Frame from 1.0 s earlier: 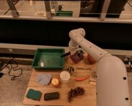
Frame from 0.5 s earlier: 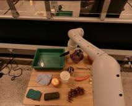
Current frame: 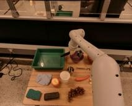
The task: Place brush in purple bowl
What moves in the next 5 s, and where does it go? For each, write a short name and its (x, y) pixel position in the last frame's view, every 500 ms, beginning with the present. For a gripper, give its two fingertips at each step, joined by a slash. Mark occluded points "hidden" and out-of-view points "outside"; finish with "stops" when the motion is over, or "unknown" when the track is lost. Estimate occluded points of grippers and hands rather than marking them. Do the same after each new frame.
black-handled brush: (73, 53) (73, 54) (73, 54) (73, 55) (73, 55) (73, 55) (73, 55) (73, 55) (73, 55) (72, 55) (72, 56)
robot's right gripper: (69, 53)/(69, 53) (69, 54)/(69, 53) (69, 54)/(69, 54) (69, 55)/(69, 54) (69, 55)/(69, 55) (69, 55)/(69, 55) (70, 56)/(68, 54) (70, 56)/(68, 54) (70, 56)/(68, 54) (71, 58)/(67, 52) (72, 60)/(66, 50)

